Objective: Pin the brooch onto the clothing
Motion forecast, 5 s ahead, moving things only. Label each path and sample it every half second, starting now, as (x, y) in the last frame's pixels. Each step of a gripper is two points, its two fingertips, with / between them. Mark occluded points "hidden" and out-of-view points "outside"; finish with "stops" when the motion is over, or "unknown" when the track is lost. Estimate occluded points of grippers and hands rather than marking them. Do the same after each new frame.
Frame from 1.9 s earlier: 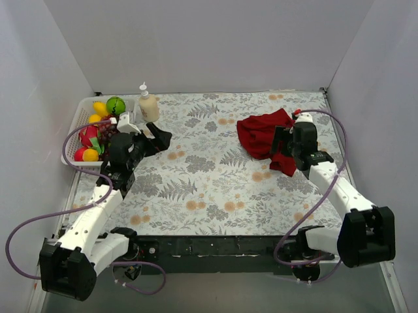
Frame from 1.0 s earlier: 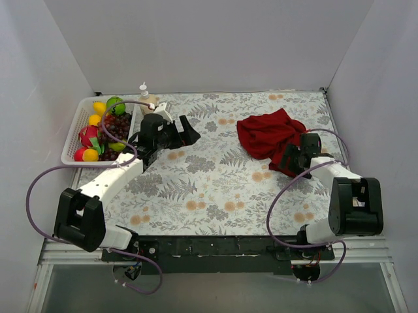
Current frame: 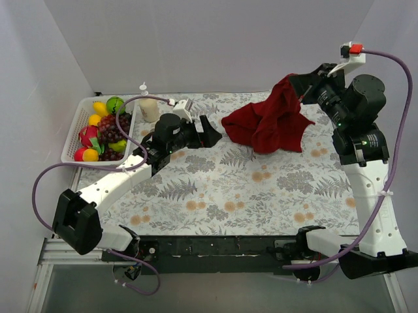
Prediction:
red T-shirt: (271, 121) (262, 132) (262, 133) (262, 133) (262, 133) (260, 131) (252, 122) (250, 140) (247, 154) (242, 101) (239, 86)
robot's left gripper: (202, 135)/(221, 135) (228, 148)/(246, 154) (227, 172)/(246, 178) (222, 170)/(240, 176) (226, 166)/(238, 169) (232, 156)/(232, 157) (203, 71)/(204, 71) (118, 48)/(119, 49) (163, 52)/(164, 52) (177, 31)/(178, 31) (139, 31)/(141, 31)
robot's right gripper: (291, 76)/(291, 76) (279, 74)/(279, 74) (277, 76)/(277, 76) (277, 78)/(277, 78) (278, 78)/(278, 78) (279, 77)/(279, 77) (296, 63)/(296, 63) (352, 66)/(352, 66) (332, 49)/(332, 49) (300, 29)/(300, 29) (342, 34)/(342, 34)

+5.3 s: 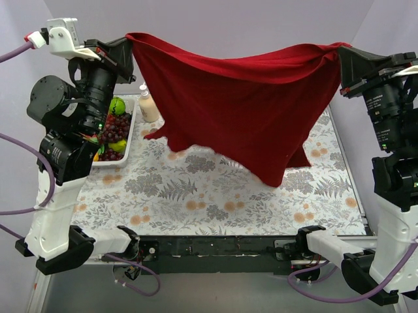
red T-shirt: (238, 104) (237, 138) (237, 105) (234, 96) (236, 134) (237, 116) (237, 82) (236, 94) (229, 138) (230, 150) (232, 158)
robot's left gripper: (129, 36)/(130, 36) (162, 49)/(164, 49) (163, 32)/(164, 32) (124, 36)/(125, 36) (142, 39)/(143, 39) (178, 41)/(179, 41) (161, 3)/(162, 3) (165, 85)/(166, 84) (169, 159)/(170, 159) (170, 180)/(171, 179) (170, 196)/(171, 196)
robot's right gripper: (341, 44)/(341, 44) (317, 49)/(317, 49) (307, 37)/(307, 37) (340, 49)/(340, 49) (334, 54)/(334, 54) (290, 47)/(290, 47) outside (302, 101)/(302, 101) (293, 164)/(293, 164) (290, 193)/(290, 193) (294, 206)/(294, 206)

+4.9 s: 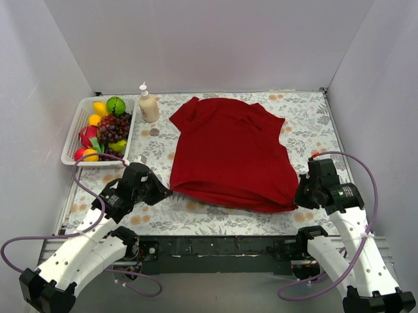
red T-shirt: (232, 155) (232, 164) (232, 169) (232, 169) (232, 169) (233, 171) stops
robot's left gripper: (171, 193)/(171, 192) (169, 204)/(170, 204) (159, 208)/(177, 197) (169, 180)/(190, 173) (180, 183)/(200, 179) (185, 198)/(205, 193) (180, 194)/(202, 190) (192, 179)/(214, 176) (192, 187)/(214, 185) stops
robot's right gripper: (293, 202)/(293, 202) (295, 214)/(295, 214) (281, 195)/(302, 200) (269, 175)/(288, 179) (262, 170)/(280, 173) (263, 169)/(281, 171) (262, 140)/(280, 143) (256, 119)/(271, 120) (251, 119)/(261, 118) (249, 122)/(252, 122) (257, 118)/(257, 118)

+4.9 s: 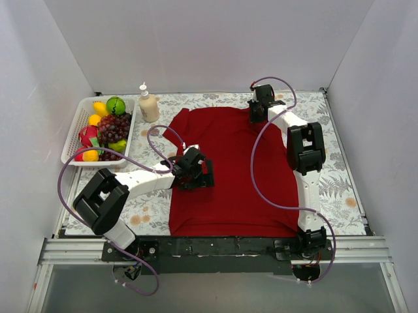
red T-shirt: (234, 173) (235, 173) (235, 172) (235, 172) (235, 172) (235, 172) (235, 169) (235, 165) stops
robot's left gripper: (192, 187)/(214, 185) (192, 187)/(213, 184) (190, 187)/(211, 184) (194, 174)/(216, 171) (192, 138)/(213, 134) (189, 130)/(209, 128) (188, 122)/(207, 119) (185, 117)/(203, 113) (180, 119)/(198, 113) (173, 117)/(192, 111) (171, 119)/(188, 113)
robot's right gripper: (252, 121)/(252, 121) (286, 105)/(286, 105) (303, 121)/(318, 127) (281, 131)/(294, 134) (272, 128)/(287, 131) (260, 127)/(275, 129) (258, 116)/(272, 118) (260, 108)/(274, 111) (264, 104)/(277, 109) stops

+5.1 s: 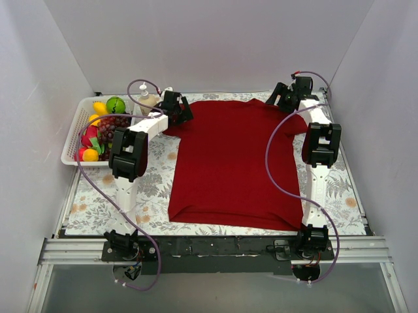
red T-shirt: (236, 162) (236, 161) (236, 160) (236, 160) (236, 160) (236, 161) (237, 164) (237, 168) stops
robot's left gripper: (172, 124)/(189, 117) (171, 128)/(187, 121) (168, 130)/(186, 122) (179, 114)/(199, 107) (179, 167)/(201, 164) (184, 193)/(206, 193) (184, 201)/(207, 201) (185, 208)/(209, 209) (184, 211)/(207, 212) (193, 186)/(217, 186) (177, 148)/(189, 144)
robot's right gripper: (267, 104)/(279, 110) (268, 104)/(280, 110) (269, 104)/(281, 110) (260, 106)/(276, 109) (249, 168)/(267, 165) (245, 194)/(262, 189) (248, 198)/(267, 194) (254, 207)/(273, 204) (254, 204)/(274, 201) (247, 185)/(266, 182) (228, 170)/(245, 165)

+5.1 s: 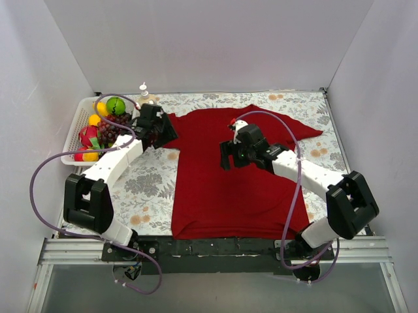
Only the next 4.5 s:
robot's left gripper: (167, 142)/(176, 136) (154, 131)/(156, 130) (150, 127)/(152, 127) (149, 127)/(153, 126) (149, 132)/(153, 130) (147, 125)/(151, 123) (151, 122)/(153, 122) (152, 128)/(155, 126) (152, 131)/(155, 130) (153, 141)/(157, 139)
robot's right gripper: (221, 165)/(237, 159) (194, 143)/(206, 138) (177, 134)/(183, 132) (185, 137)/(191, 136) (186, 133)/(192, 131) (187, 135)/(193, 134) (189, 139)/(195, 137) (190, 141)/(197, 140) (193, 141)/(199, 140) (195, 144)/(201, 142)

